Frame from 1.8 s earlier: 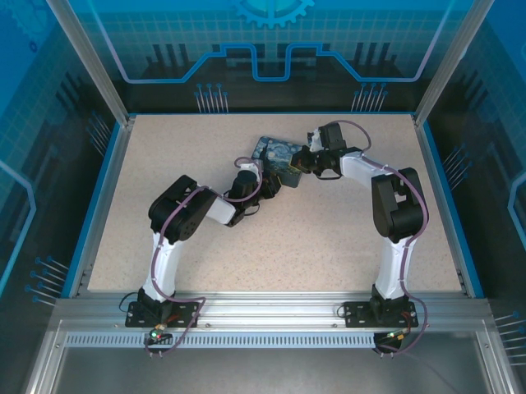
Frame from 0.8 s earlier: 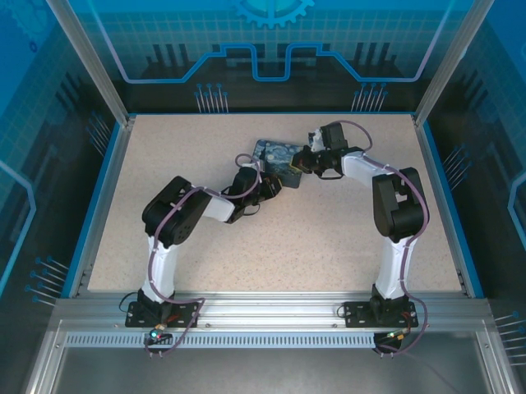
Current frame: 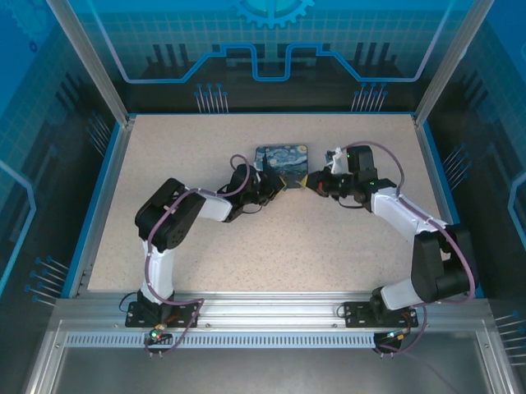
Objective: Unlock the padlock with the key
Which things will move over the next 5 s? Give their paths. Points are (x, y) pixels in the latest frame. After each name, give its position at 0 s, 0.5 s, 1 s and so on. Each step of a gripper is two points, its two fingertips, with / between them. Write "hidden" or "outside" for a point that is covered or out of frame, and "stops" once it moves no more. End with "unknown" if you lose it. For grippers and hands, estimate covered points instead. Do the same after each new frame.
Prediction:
small silver keys: (298, 182) (298, 198) (295, 194) (294, 192) (294, 190) (292, 188) (291, 187) stops
robot's right gripper: (303, 183)/(303, 183) (302, 199)/(302, 199) (299, 195)/(299, 196) (298, 193)/(299, 193) (296, 191)/(296, 191) (295, 190)/(295, 190) (295, 186)/(295, 187) stops

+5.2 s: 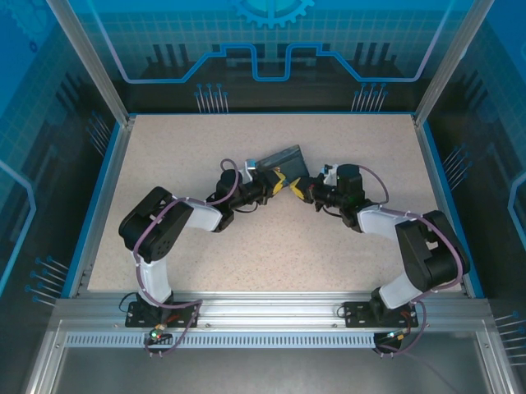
robot's right gripper: (292, 185)/(292, 186) (289, 181)/(289, 181) (288, 180)/(288, 180) (286, 178)/(286, 179) (284, 172)/(290, 185) (294, 178)/(307, 188) (294, 189)/(304, 184) (284, 199)/(292, 190) (285, 199)/(293, 190) (284, 195)/(291, 187) (286, 193)/(288, 190)

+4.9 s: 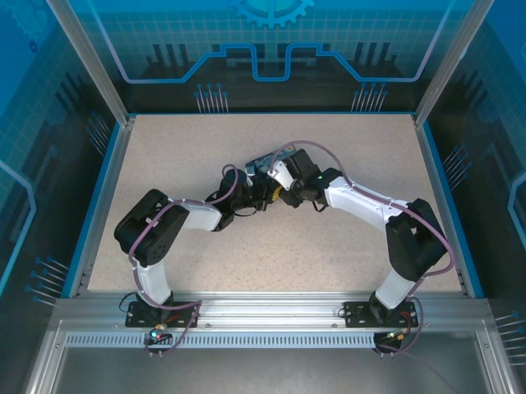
robot's right gripper: (285, 194)/(290, 189) (286, 191)/(286, 190) (285, 189)/(286, 188) (288, 178)/(297, 172) (285, 194)/(291, 187) (285, 199)/(291, 193) (284, 199)/(288, 195) (285, 196)/(285, 196) (284, 195)/(284, 195) (282, 193)/(283, 193) (284, 186)/(290, 188)

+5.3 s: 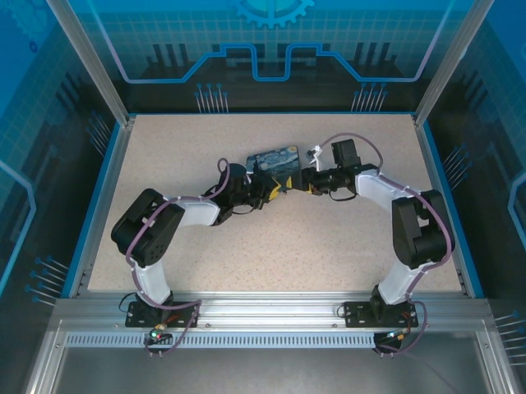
small blue padlock: (280, 189) (281, 196) (283, 199) (283, 201) (283, 201) (280, 199) (278, 198) stops
small silver keys: (285, 193) (285, 202) (287, 206) (287, 208) (285, 209) (279, 207) (273, 206) (272, 206) (272, 205) stops
robot's left gripper: (279, 188)/(279, 186) (278, 196)/(281, 191) (275, 204)/(282, 195) (268, 200)/(276, 190) (249, 176)/(261, 166) (239, 166)/(255, 158) (239, 166)/(256, 158) (241, 165)/(258, 158) (239, 160)/(258, 156) (240, 165)/(259, 162) (241, 165)/(261, 162)
robot's right gripper: (287, 185)/(295, 187) (284, 186)/(292, 189) (283, 187)/(291, 190) (290, 201)/(299, 203) (284, 203)/(294, 204) (279, 197)/(287, 198) (278, 200)/(285, 200) (278, 202)/(286, 203) (274, 203)/(284, 205) (273, 200)/(284, 203) (272, 197)/(281, 200)

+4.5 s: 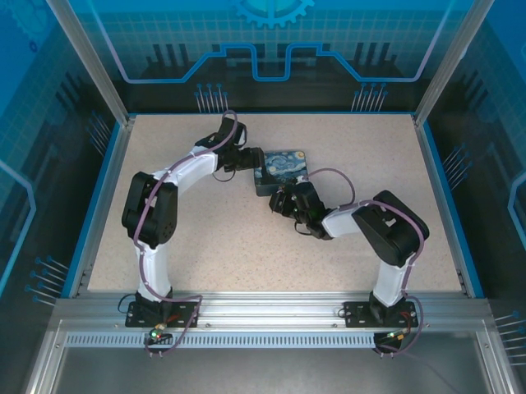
Starry Night tin box: (280, 173) (280, 173) (281, 173) (282, 172) (283, 172) (283, 172) (281, 172) (277, 170) (270, 167) stops
robot's left gripper: (240, 165)/(260, 162) (241, 165)/(261, 162) (241, 165)/(261, 162) (240, 171)/(260, 168) (241, 173)/(261, 171) (241, 173)/(261, 171) (242, 155)/(266, 153) (245, 148)/(271, 146) (240, 159)/(265, 157) (237, 163)/(262, 163) (236, 166)/(261, 166)
robot's right gripper: (273, 199)/(284, 202) (272, 198)/(281, 200) (276, 199)/(278, 199) (278, 198)/(279, 198) (287, 200)/(287, 200) (281, 194)/(290, 199) (294, 185)/(305, 191) (292, 172)/(303, 178) (290, 178)/(301, 183) (278, 185)/(290, 188) (276, 190)/(289, 192)

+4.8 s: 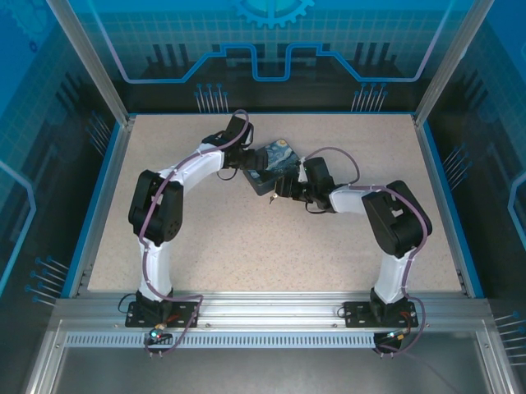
small blue padlock: (279, 190) (278, 190) (277, 190) (276, 190) (274, 190) (272, 190) (274, 189) (277, 188) (292, 185) (322, 189) (336, 211)
small silver keys: (273, 198) (272, 198) (271, 199) (269, 198) (268, 197) (269, 198) (270, 196) (270, 194) (282, 190) (313, 191) (328, 205)
robot's left gripper: (236, 163)/(262, 163) (235, 167)/(261, 168) (235, 168)/(261, 168) (235, 168)/(261, 169) (235, 168)/(261, 169) (236, 168)/(262, 169) (236, 168)/(262, 169) (236, 168)/(262, 168) (236, 168)/(262, 169) (230, 167)/(257, 167) (219, 167)/(247, 165)
robot's right gripper: (277, 187)/(290, 190) (274, 190)/(288, 191) (270, 189)/(283, 189) (270, 191)/(280, 191) (273, 191)/(279, 191) (276, 192)/(277, 192) (279, 191)/(279, 191) (281, 189)/(281, 189) (295, 188)/(295, 189) (328, 193)/(329, 194) (335, 200)/(348, 213)

